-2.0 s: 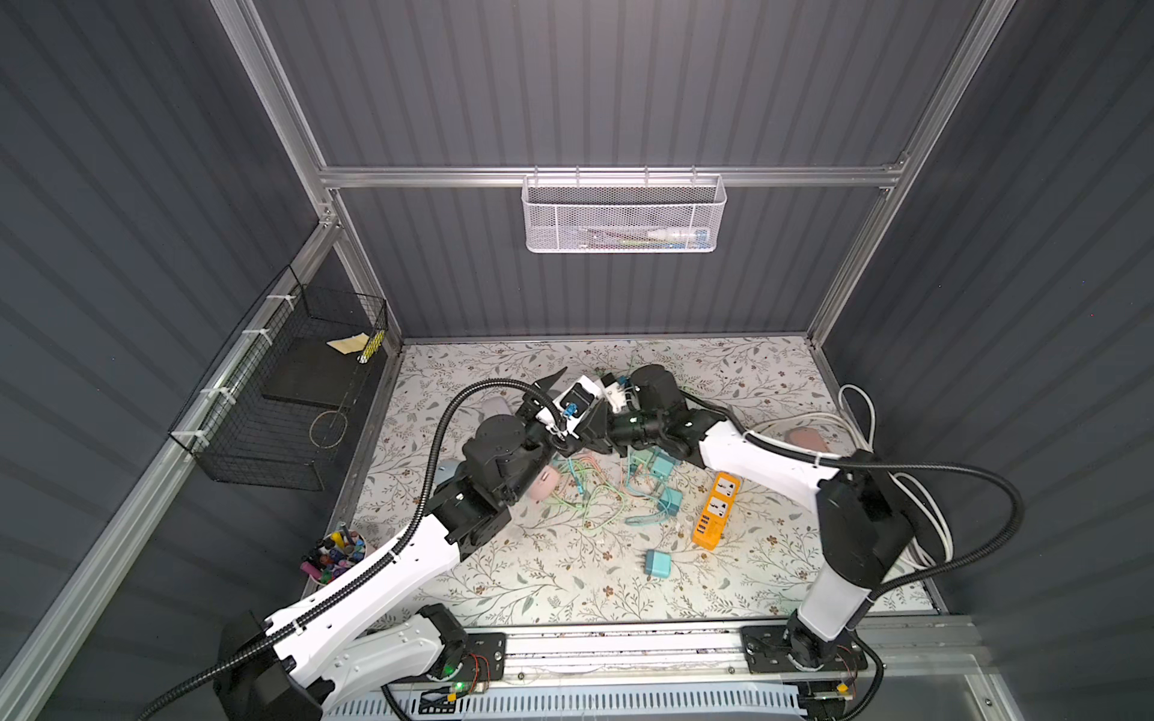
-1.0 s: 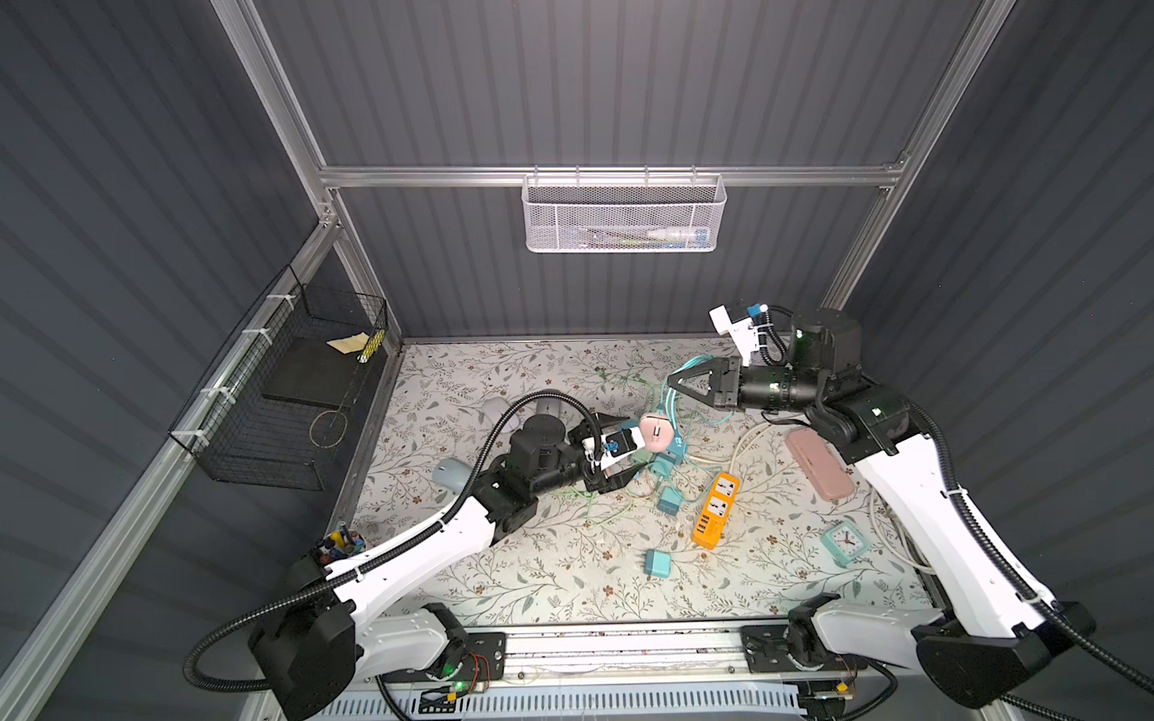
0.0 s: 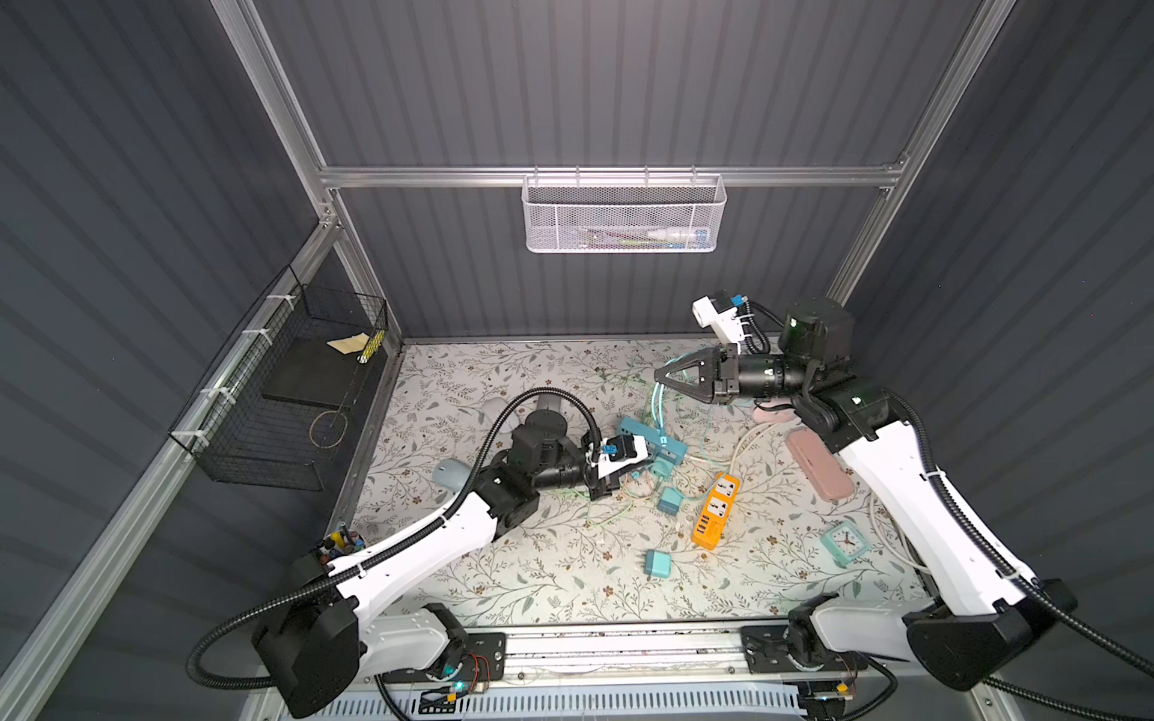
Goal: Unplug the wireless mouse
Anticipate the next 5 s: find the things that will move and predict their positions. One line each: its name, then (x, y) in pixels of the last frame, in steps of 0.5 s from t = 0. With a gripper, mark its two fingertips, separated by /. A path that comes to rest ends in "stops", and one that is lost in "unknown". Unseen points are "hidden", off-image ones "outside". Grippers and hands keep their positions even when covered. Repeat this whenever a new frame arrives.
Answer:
pink wireless mouse: (772, 413) (566, 415) (704, 445) (638, 481) (674, 472) hidden hidden (613, 476) (618, 485) (642, 477) (628, 443)
teal charging cable: (664, 393) (656, 389) (680, 403) (670, 430) (663, 439) (641, 450) (644, 444) (646, 456) (646, 442) (660, 411) (646, 390)
robot's left gripper: (650, 456)/(651, 460) (641, 428)/(653, 472) (620, 402)/(644, 444) (631, 413)/(648, 451) (638, 424)/(649, 454) (641, 435)/(643, 441) (635, 434)/(635, 434) (635, 434)/(635, 435) (639, 443)/(639, 443) (627, 402)/(651, 455) (605, 386)/(637, 434)
robot's right gripper: (655, 377)/(655, 377) (656, 379)/(656, 379) (659, 386)/(659, 386) (651, 408)/(651, 408) (643, 412)/(643, 412) (621, 426)/(621, 426) (641, 421)/(644, 419) (631, 441)/(636, 443) (619, 429)/(621, 430) (635, 408)/(635, 408) (625, 390)/(625, 390)

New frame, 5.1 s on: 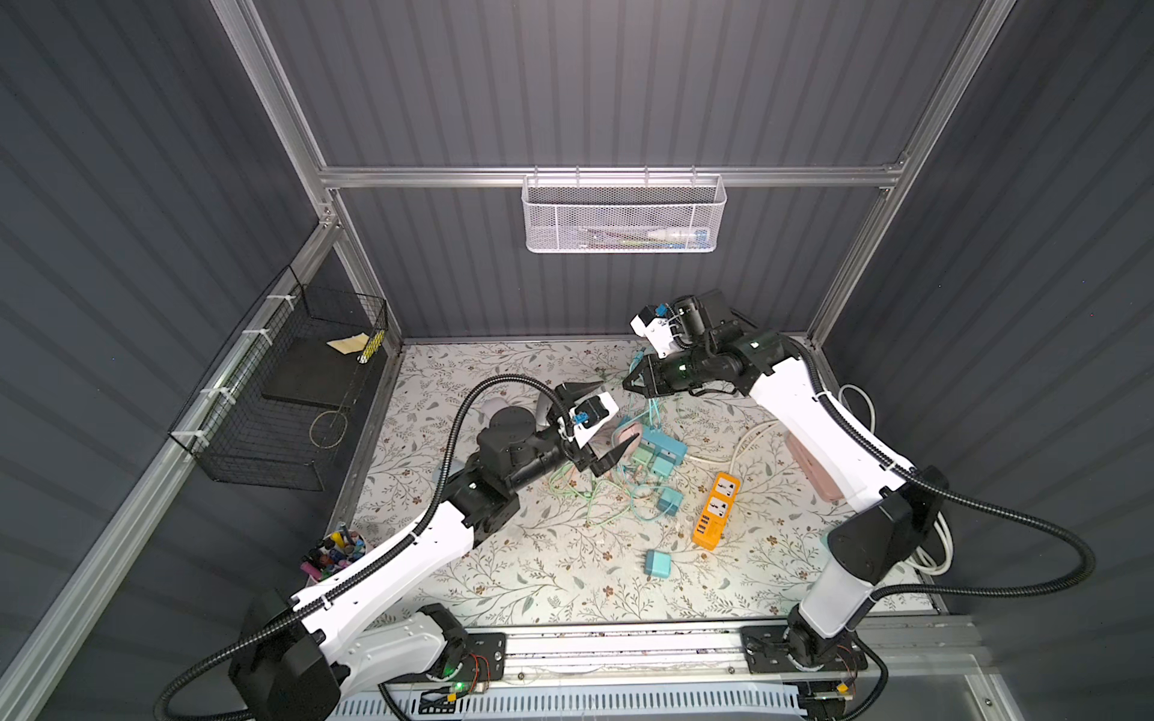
pink wireless mouse: (626, 438) (651, 418) (658, 380) (627, 375) (660, 427) (686, 414) (661, 413) (637, 413) (624, 415) (611, 427) (613, 419)
teal charging cable: (644, 388) (656, 357) (651, 342) (622, 335) (655, 342) (666, 334) (665, 336) (662, 338) (651, 333) (638, 348) (647, 344)
robot's left gripper: (603, 384)/(635, 432) (594, 379)/(628, 425) (591, 377)/(625, 422) (591, 377)/(625, 422) (569, 369)/(607, 406) (601, 389)/(628, 441) (602, 390)/(629, 443) (624, 408)/(638, 465) (623, 410)/(635, 449) (621, 409)/(633, 444) (623, 415)/(631, 437)
robot's right gripper: (624, 385)/(624, 385) (636, 353)/(636, 353) (653, 325)/(653, 325) (614, 322)/(614, 321) (641, 334)/(641, 333) (648, 340)/(648, 340) (640, 338)/(641, 338) (638, 328)/(638, 328) (627, 319)/(627, 319) (615, 333)/(615, 333) (619, 332)/(619, 332)

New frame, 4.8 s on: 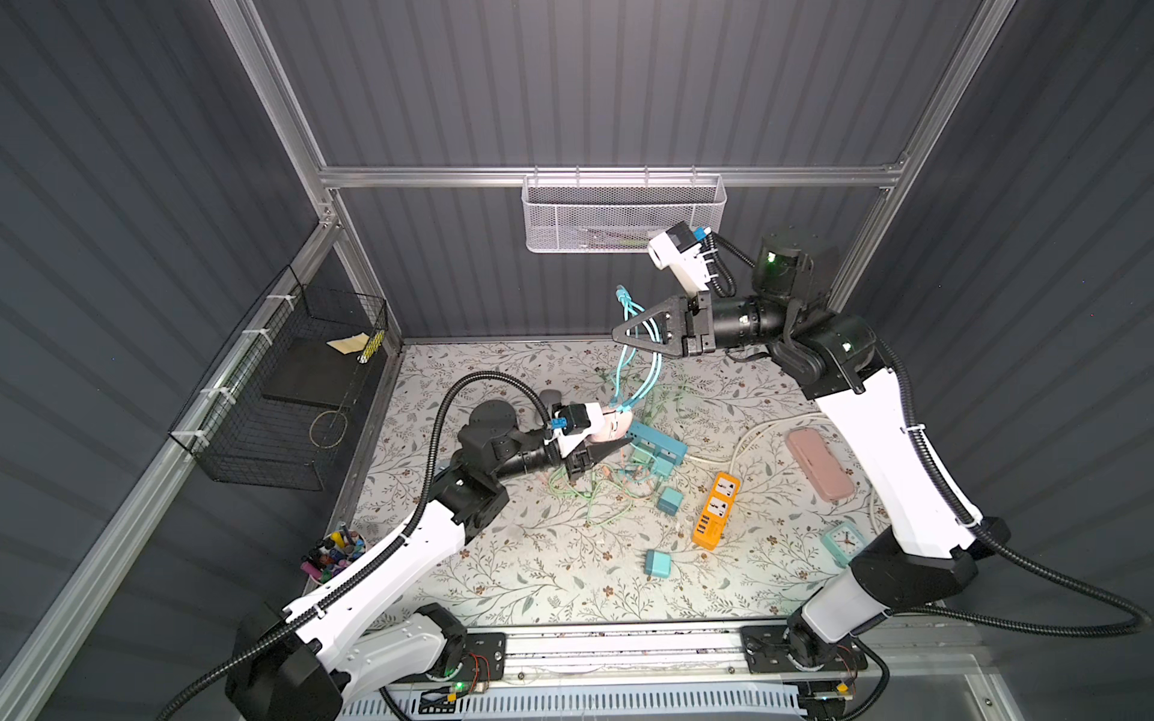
pink wireless mouse: (609, 425) (621, 405) (641, 416) (616, 468) (559, 449) (503, 470) (481, 442) stops
teal charging cable: (637, 351) (668, 329) (702, 350) (749, 364) (720, 410) (725, 424) (728, 427) (728, 429) (722, 429) (714, 448) (703, 494)
robot's left gripper: (623, 415)/(631, 437) (630, 398)/(638, 419) (650, 412)/(656, 432) (613, 481)/(619, 498) (551, 458)/(565, 460) (512, 464)/(520, 454) (486, 435)/(493, 423) (485, 443)/(493, 430) (470, 444)/(485, 422) (465, 414)/(480, 392) (490, 395)/(502, 382)
robot's right gripper: (612, 336)/(612, 336) (647, 298)/(647, 298) (679, 323)/(679, 324) (733, 345)/(733, 345) (695, 407)/(696, 407) (701, 416)/(701, 416) (706, 420)/(706, 420) (705, 421)/(705, 421) (702, 419)/(702, 419) (691, 423)/(691, 423) (678, 478)/(679, 478)

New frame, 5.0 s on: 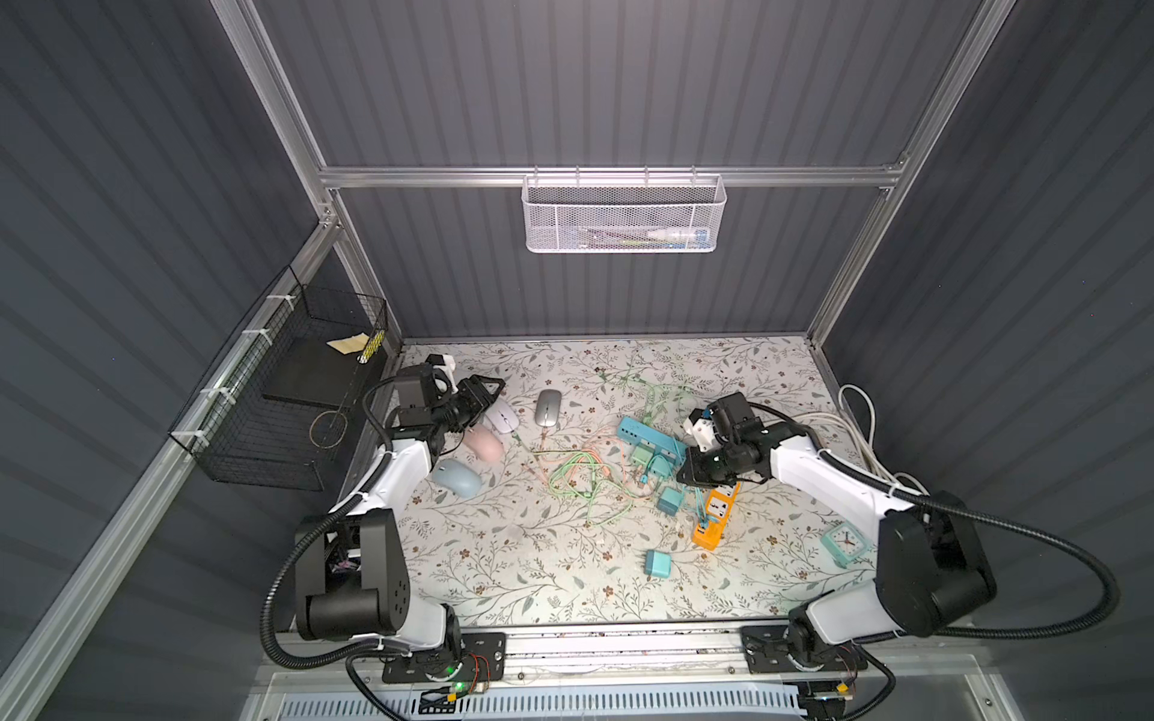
teal charging cable: (703, 494) (696, 494) (694, 492) (707, 450) (742, 377) stops
robot's left gripper: (490, 395)/(502, 382) (494, 387)/(505, 376) (496, 386)/(506, 375) (494, 386)/(504, 374) (500, 390)/(507, 378) (500, 389)/(507, 377) (499, 386)/(505, 375) (498, 390)/(504, 378) (499, 395)/(506, 384) (558, 409)/(570, 404) (617, 426)/(633, 429)
robot's right gripper: (678, 478)/(679, 478) (671, 474)/(681, 475) (668, 477)/(674, 476) (682, 446)/(682, 446) (745, 349)/(746, 349) (752, 362)/(753, 362) (744, 363)/(763, 373) (680, 382)/(699, 386) (625, 414)/(640, 413) (660, 468)/(680, 466) (661, 468)/(685, 471)

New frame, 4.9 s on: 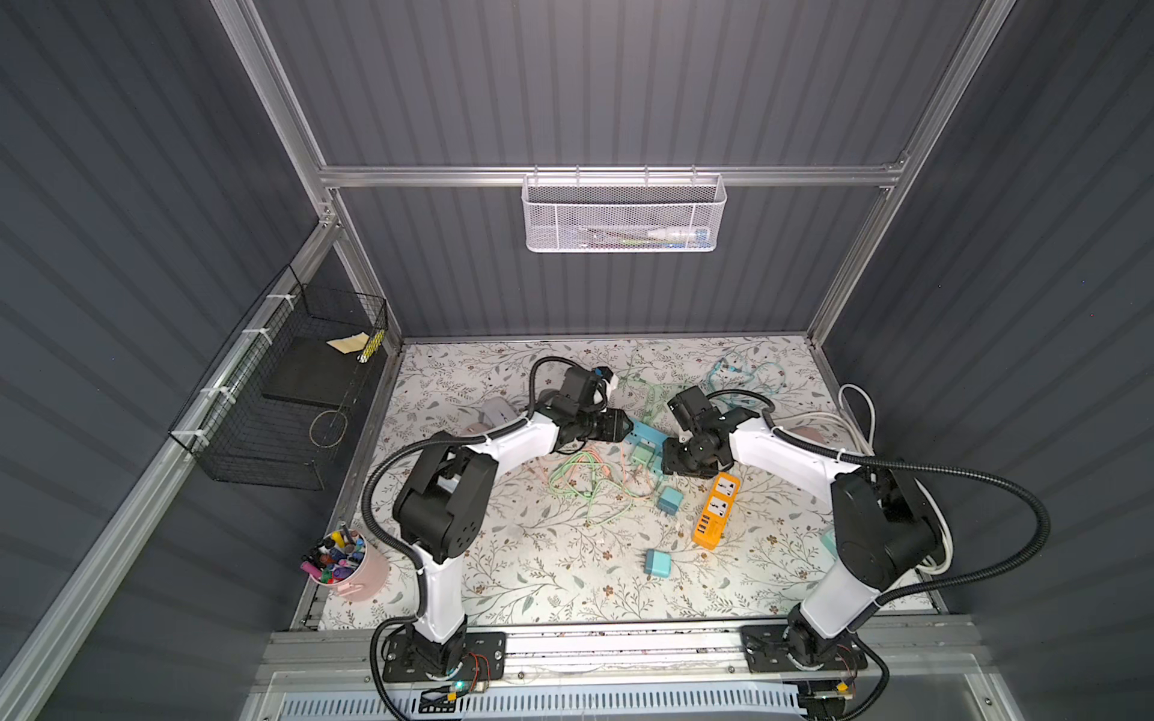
teal USB charger with cable: (662, 467) (662, 467) (662, 467) (662, 467) hidden hidden hidden (679, 447) stops
light green USB charger: (642, 456) (642, 456) (642, 456) (642, 456) (641, 459) (639, 462) (645, 454) (656, 442) stops
robot's right gripper: (662, 468)/(685, 470) (655, 464)/(679, 468) (654, 464)/(676, 469) (655, 465)/(671, 471) (654, 468)/(670, 475) (651, 471)/(668, 477) (657, 466)/(675, 469) (668, 445)/(684, 448) (678, 444)/(693, 447) stops

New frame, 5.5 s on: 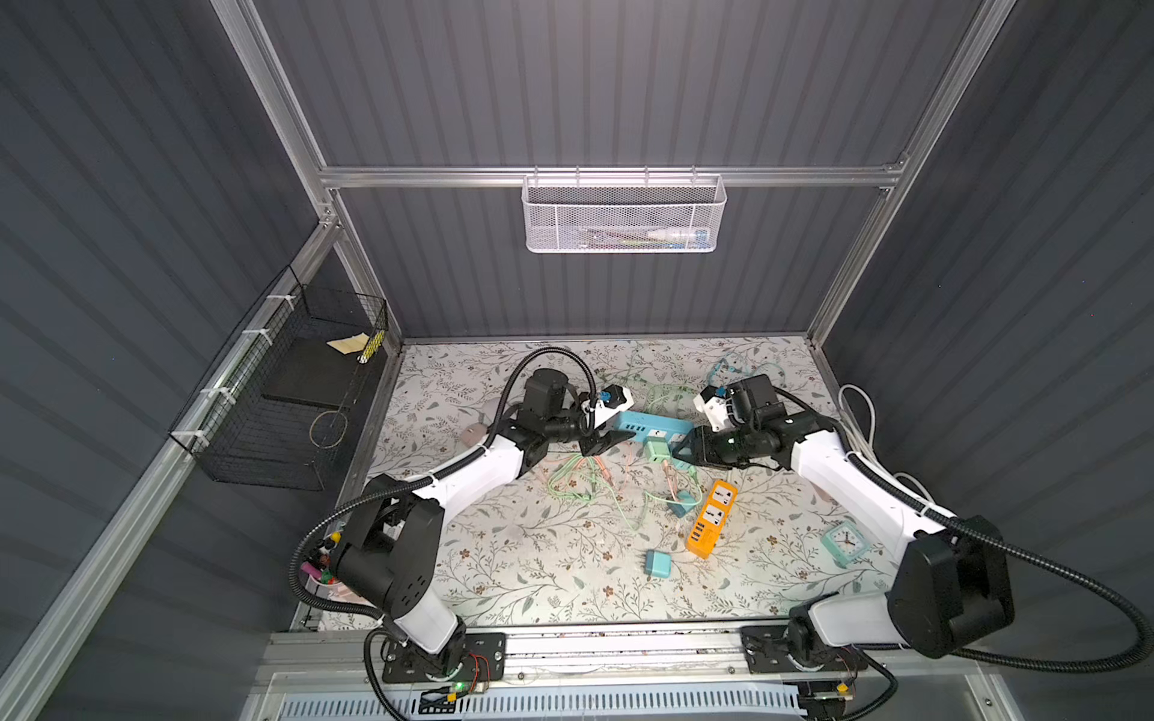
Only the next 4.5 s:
teal USB charger with cable: (682, 454) (682, 456) (686, 452) (700, 449) (689, 415) (710, 384) (730, 386) (743, 402) (685, 499) (617, 530)
light green charging cable: (595, 479) (595, 479) (596, 479) (599, 478) (604, 474) (622, 469) (631, 472) (634, 474) (604, 451) (588, 411)
robot's left gripper: (626, 409)/(634, 433) (634, 418)/(637, 430) (628, 414)/(633, 423) (649, 412)/(653, 423) (638, 378)/(652, 416) (617, 439)/(623, 487) (588, 486)/(591, 513) (591, 501)/(591, 502) (582, 407)/(582, 407) (588, 338)/(589, 339)
robot's right gripper: (674, 454)/(687, 456) (675, 453)/(689, 455) (673, 459)/(687, 460) (691, 448)/(706, 449) (684, 417)/(697, 416) (705, 386)/(718, 383) (726, 389)/(741, 385) (740, 405)/(755, 400) (718, 448)/(733, 442) (643, 488)/(649, 473)

